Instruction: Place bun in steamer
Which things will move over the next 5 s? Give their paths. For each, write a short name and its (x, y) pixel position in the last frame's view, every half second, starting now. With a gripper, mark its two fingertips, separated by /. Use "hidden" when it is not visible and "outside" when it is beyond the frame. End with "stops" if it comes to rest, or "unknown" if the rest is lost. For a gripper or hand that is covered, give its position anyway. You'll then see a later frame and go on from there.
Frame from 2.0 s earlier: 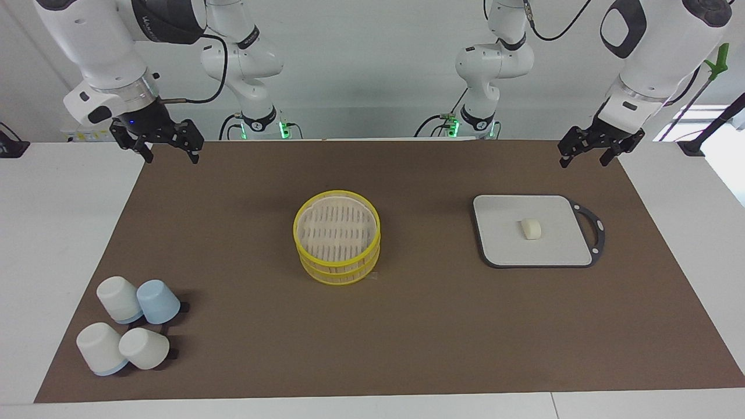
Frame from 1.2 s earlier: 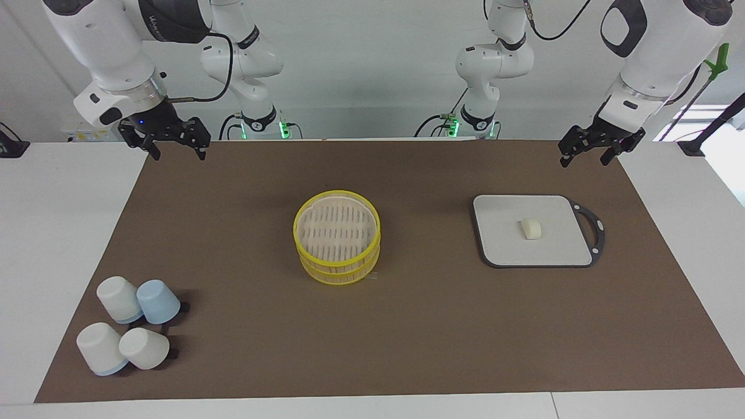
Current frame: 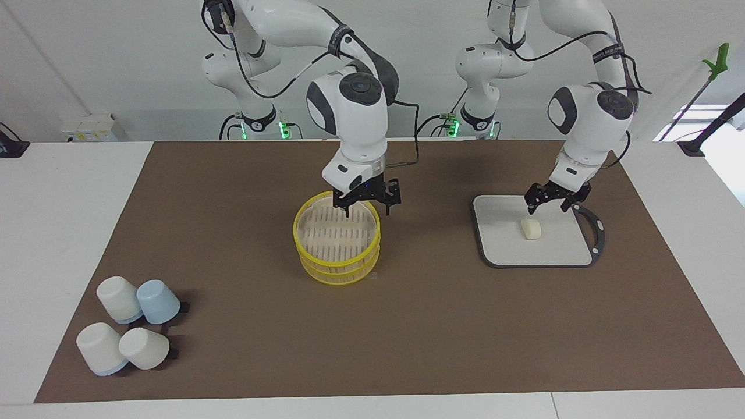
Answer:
yellow-rimmed steamer lid: (336, 230) (336, 230) (336, 230) (336, 230) (334, 226) (282, 217) (192, 217) (149, 219) (151, 218) (154, 218) (198, 215)
small white bun: (531, 229) (531, 229) (531, 229) (533, 229) (535, 229) (516, 226) (436, 221) (363, 234) (349, 241) (343, 244) (342, 244)
robot's left gripper: (532, 213)/(563, 210) (524, 229)/(553, 227) (521, 230)/(549, 228) (528, 232)/(538, 231) (529, 232)/(537, 231) (519, 227)/(527, 226) (428, 219)/(437, 217) (352, 234)/(361, 233) (337, 247)/(349, 246) (330, 241)/(362, 239) (424, 219)/(458, 210)
robot's right gripper: (349, 215)/(385, 213) (364, 225)/(397, 223) (365, 225)/(394, 222) (374, 226)/(381, 225) (375, 225)/(378, 225) (345, 208)/(348, 208) (232, 199)/(235, 198) (194, 200)/(197, 200) (201, 200)/(204, 199) (202, 200)/(205, 199) (240, 201)/(244, 200)

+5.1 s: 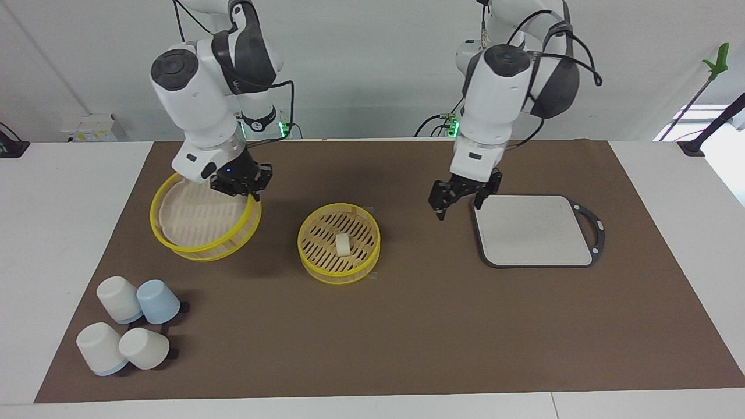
yellow-rimmed steamer lid: (205, 214) (298, 225) (329, 235) (334, 234) stops
robot's left gripper: (441, 218)/(475, 208) (531, 211)/(565, 202) (553, 190)/(590, 185) (548, 171)/(584, 167) (549, 162)/(585, 160) stops
robot's right gripper: (253, 200)/(256, 199) (348, 217)/(351, 216) (368, 228)/(371, 228) (375, 227)/(378, 226) (377, 226)/(379, 226) (377, 227)/(380, 226) (371, 227)/(386, 225) (343, 231)/(377, 229) (242, 198)/(280, 202) (193, 176)/(231, 179) (178, 172)/(216, 176)

